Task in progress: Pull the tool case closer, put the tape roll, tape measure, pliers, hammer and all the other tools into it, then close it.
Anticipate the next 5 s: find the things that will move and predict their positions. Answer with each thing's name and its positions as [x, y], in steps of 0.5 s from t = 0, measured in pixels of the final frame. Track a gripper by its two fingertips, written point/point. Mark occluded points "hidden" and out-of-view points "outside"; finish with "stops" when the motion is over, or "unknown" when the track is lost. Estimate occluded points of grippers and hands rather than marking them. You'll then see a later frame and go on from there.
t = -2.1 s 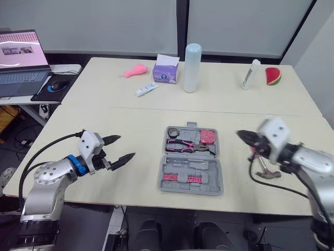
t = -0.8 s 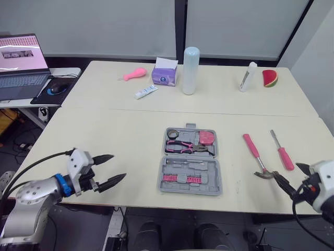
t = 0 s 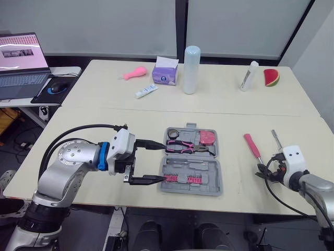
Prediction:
pink-handled hammer: [257, 157] [259, 156] [257, 155] [226, 162] [194, 170] [192, 170] stops
left gripper: [167, 147]/[167, 178] [169, 149]/[169, 179] [156, 147]/[157, 175] [147, 153]/[146, 180] [140, 159]/[138, 187] [140, 161]/[138, 188] [141, 161]/[140, 188] [142, 160]/[141, 187] [143, 159]/[142, 187] [141, 156]/[142, 181] [124, 144]/[136, 163]
right gripper: [257, 165]/[269, 162] [260, 163]/[265, 161] [261, 163]/[265, 160] [233, 167]/[235, 163] [204, 170]/[205, 167] [200, 170]/[200, 166] [196, 169]/[197, 166] [190, 168]/[191, 165] [184, 168]/[185, 166] [189, 164]/[189, 162] [225, 150]/[226, 148]

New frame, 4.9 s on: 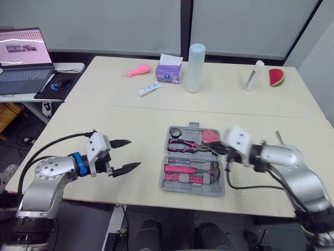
pink-handled screwdriver: [282, 151] [282, 151] [282, 151] [282, 151] [282, 151] [283, 151] [275, 155] [265, 161] [254, 167] [237, 170] [237, 170]
left gripper: [131, 142]/[141, 163] [95, 155]/[115, 162] [99, 163]/[119, 169] [134, 149]/[146, 167] [177, 143]/[180, 170] [185, 141]/[189, 169] [184, 144]/[187, 172] [179, 148]/[181, 176] [175, 152]/[175, 180] stops
right gripper: [205, 145]/[205, 143] [304, 169]/[309, 168] [308, 183]/[329, 182] [290, 165]/[313, 158] [276, 155]/[295, 149] [278, 153]/[287, 150] [271, 157]/[277, 155] [261, 163]/[267, 160] [250, 168]/[256, 166] [233, 172]/[240, 170] [231, 167]/[245, 168]

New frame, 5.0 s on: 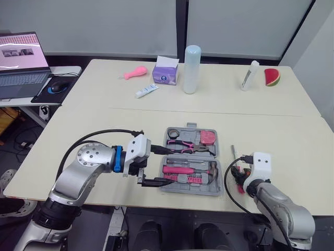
pink-handled screwdriver: [237, 170] [237, 170] [237, 170] [237, 170] [240, 171] [246, 172] [252, 172] [250, 167] [248, 165] stops
left gripper: [174, 153]/[175, 181] [171, 154]/[172, 182] [172, 157]/[173, 186] [174, 161]/[175, 191] [175, 160]/[176, 190] [177, 158]/[178, 188] [180, 155]/[180, 186] [182, 155]/[182, 185] [184, 154]/[184, 185] [185, 153]/[185, 184] [178, 152]/[177, 182]
right gripper: [231, 167]/[245, 168] [236, 170]/[248, 162] [231, 165]/[243, 159] [231, 167]/[240, 164] [235, 171]/[242, 170] [240, 172]/[247, 171] [246, 170]/[250, 168] [244, 167]/[253, 162] [242, 168]/[256, 160] [240, 164]/[252, 158] [243, 162]/[250, 158]

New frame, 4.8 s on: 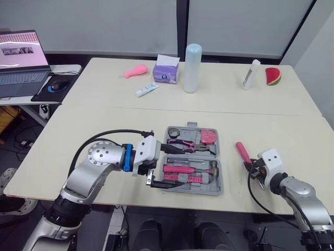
pink-handled screwdriver: [250, 165] [248, 162] [208, 181] [199, 184] [190, 186] stops
left gripper: [185, 153]/[185, 184] [166, 152]/[165, 181] [148, 167]/[144, 196] [149, 168]/[145, 197] [150, 169]/[146, 199] [152, 169]/[148, 198] [154, 168]/[150, 197] [153, 156]/[154, 183] [148, 150]/[151, 156] [160, 153]/[161, 155] [168, 154]/[168, 155]
right gripper: [244, 163]/[250, 159] [242, 162]/[248, 157] [206, 186]/[208, 177] [197, 187]/[199, 179] [188, 189]/[189, 182] [182, 185]/[182, 179] [184, 187]/[184, 184] [185, 171]/[186, 169] [226, 159]/[228, 156] [221, 159]/[222, 157] [216, 159]/[217, 157]

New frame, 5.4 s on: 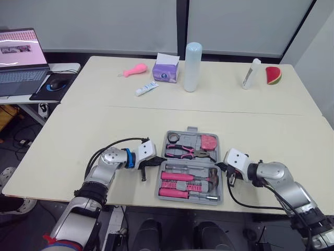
grey tool case: [190, 167] [190, 173] [190, 173] [190, 173] [190, 173] [190, 173] [190, 173] [189, 173] [188, 171] [191, 176] [193, 184]
black tape roll: [173, 138] [172, 142] [172, 142] [172, 142] [172, 142] [172, 142] [172, 142] [170, 143] [166, 140] hidden hidden
left gripper: [167, 159]/[167, 161] [166, 165]/[166, 166] [154, 159]/[154, 161] [180, 190]/[180, 192] [182, 191]/[182, 193] [184, 192]/[184, 194] [185, 193]/[185, 195] [184, 194]/[184, 196] [183, 195]/[183, 197] [166, 188]/[166, 190] [147, 181]/[147, 183]
right gripper: [215, 165]/[216, 163] [214, 169]/[216, 168] [231, 165]/[232, 163] [237, 168]/[238, 166] [226, 159]/[227, 157] [216, 150]/[217, 148] [206, 144]/[207, 141] [200, 142]/[201, 140] [195, 146]/[201, 141] [207, 165]/[211, 149] [226, 185]/[225, 158]

